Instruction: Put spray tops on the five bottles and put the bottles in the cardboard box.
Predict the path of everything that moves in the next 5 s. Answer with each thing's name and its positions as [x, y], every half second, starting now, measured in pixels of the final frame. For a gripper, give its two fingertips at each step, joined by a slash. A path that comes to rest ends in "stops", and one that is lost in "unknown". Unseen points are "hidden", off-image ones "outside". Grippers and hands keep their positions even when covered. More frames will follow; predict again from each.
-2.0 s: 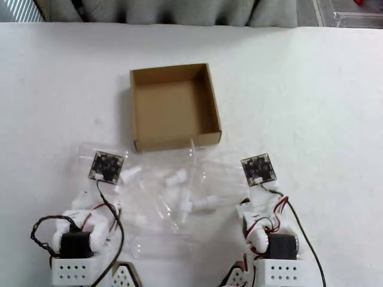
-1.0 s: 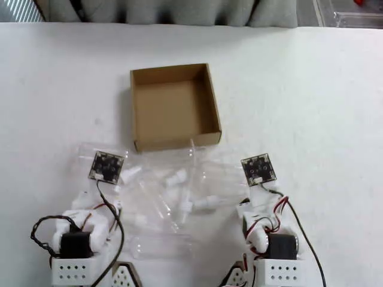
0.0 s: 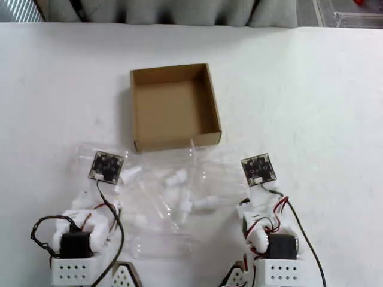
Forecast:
clear plastic bottle: [221, 176] [221, 176] [221, 176] [221, 176] hidden hidden hidden hidden hidden [227, 173] [260, 165]
left gripper: [103, 201]/[109, 202] [102, 200]/[108, 201] [99, 197]/[105, 198] [98, 195]/[104, 197] [98, 195]/[104, 197] stops
right gripper: [245, 200]/[250, 199] [241, 200]/[245, 199] [247, 195]/[251, 193] [235, 185]/[246, 175] [212, 187]/[230, 165] [205, 191]/[220, 162] [207, 192]/[217, 159] [209, 191]/[215, 159] [211, 190]/[215, 161] [219, 182]/[226, 162] [250, 166]/[270, 156]

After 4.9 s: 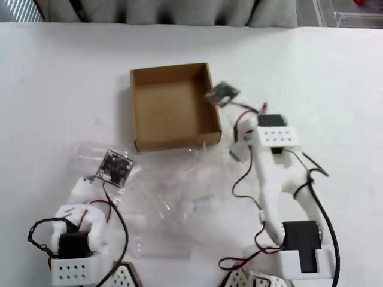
clear plastic bottle: [251, 164] [293, 171] [321, 187] [325, 189] [329, 191] [329, 191] [326, 190] [324, 189] [310, 184] [297, 179] [285, 175]
right gripper: [242, 167]/[260, 154] [282, 168]/[304, 168] [310, 185]/[332, 185] [315, 189]/[336, 187] [319, 191]/[340, 189] [319, 190]/[340, 190] [315, 188]/[337, 189] [314, 187]/[335, 188] [300, 182]/[321, 183] [286, 178]/[307, 178] [274, 174]/[296, 175]

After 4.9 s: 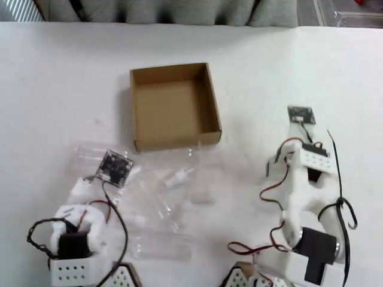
left gripper: [101, 194]/[106, 197] [110, 180]/[124, 195] [131, 173]/[148, 198] [188, 189]/[191, 218] [194, 188]/[197, 218] [185, 182]/[192, 209] [156, 167]/[171, 186] [126, 152]/[150, 163] [100, 148]/[123, 159] [89, 148]/[106, 165] [98, 145]/[109, 167]

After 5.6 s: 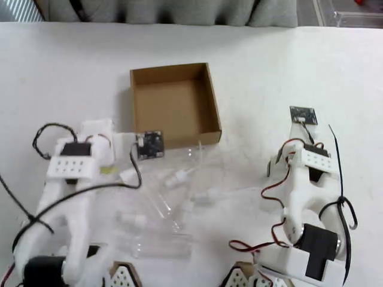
clear plastic bottle: [102, 155] [104, 154] [106, 152] [109, 153] [100, 165] [90, 162] [83, 155] stops
left gripper: [109, 142]/[113, 170] [108, 142]/[117, 166] [107, 141]/[121, 162] [107, 143]/[126, 159] [97, 158]/[119, 167] [86, 161]/[109, 166] [76, 158]/[100, 157] [75, 157]/[99, 155] stops
right gripper: [275, 174]/[297, 175] [275, 174]/[297, 175] [275, 174]/[297, 175] [275, 174]/[297, 175] [275, 174]/[297, 175] [274, 173]/[299, 174] [273, 167]/[307, 167] [267, 169]/[299, 165] [238, 187]/[262, 170] [216, 201]/[230, 175] [209, 207]/[216, 181]

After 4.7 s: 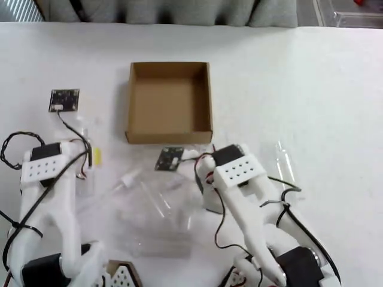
clear plastic bottle: [82, 157] [81, 155] [81, 155] [81, 155] [78, 152] [125, 135] [163, 138] [175, 149] [174, 151] stops
white spray top: [212, 196] hidden hidden hidden hidden [314, 115] [290, 98] [243, 71] [220, 66] [212, 77] [199, 90]
left gripper: [75, 157]/[99, 155] [74, 154]/[98, 152] [74, 154]/[98, 152] [74, 154]/[98, 152] [71, 149]/[96, 146] [115, 125]/[148, 135] [155, 123]/[186, 139] [169, 131]/[196, 147] [168, 133]/[195, 149] stops
right gripper: [208, 204]/[218, 177] [210, 208]/[215, 184] [212, 203]/[214, 191] [250, 173]/[259, 167] [263, 172]/[274, 167] [291, 128]/[309, 132] [279, 92]/[300, 99] [230, 65]/[256, 67] [206, 61]/[233, 60] [199, 73]/[224, 70] [186, 88]/[210, 83]

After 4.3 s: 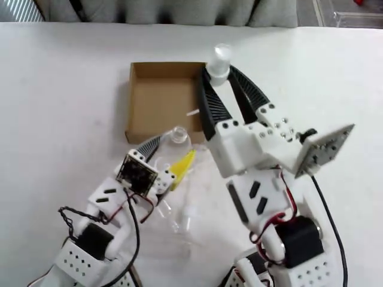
clear plastic bottle: [174, 151] [174, 152] [173, 153] [173, 154] [173, 154] [172, 156] [160, 147] [145, 121] [152, 108] [165, 115] [171, 125]
white spray top: [217, 72] [204, 85] [191, 98] [181, 115] [183, 132] [183, 134] [167, 118] [144, 86] [146, 72] [155, 80] [157, 93]
left gripper: [167, 133]/[195, 149] [167, 135]/[195, 151] [167, 136]/[194, 152] [166, 137]/[194, 152] [166, 137]/[194, 152] [166, 138]/[193, 154] [152, 128]/[181, 141] [135, 107]/[166, 110] [141, 96]/[172, 95] [154, 100]/[185, 101] [159, 108]/[191, 111]
right gripper: [204, 67]/[230, 65] [191, 82]/[215, 78] [179, 96]/[201, 91] [170, 109]/[192, 100] [187, 103]/[205, 94] [210, 107]/[216, 104] [214, 140]/[220, 138] [201, 155]/[206, 153] [172, 159]/[177, 156] [158, 159]/[162, 155] [161, 156]/[166, 152]

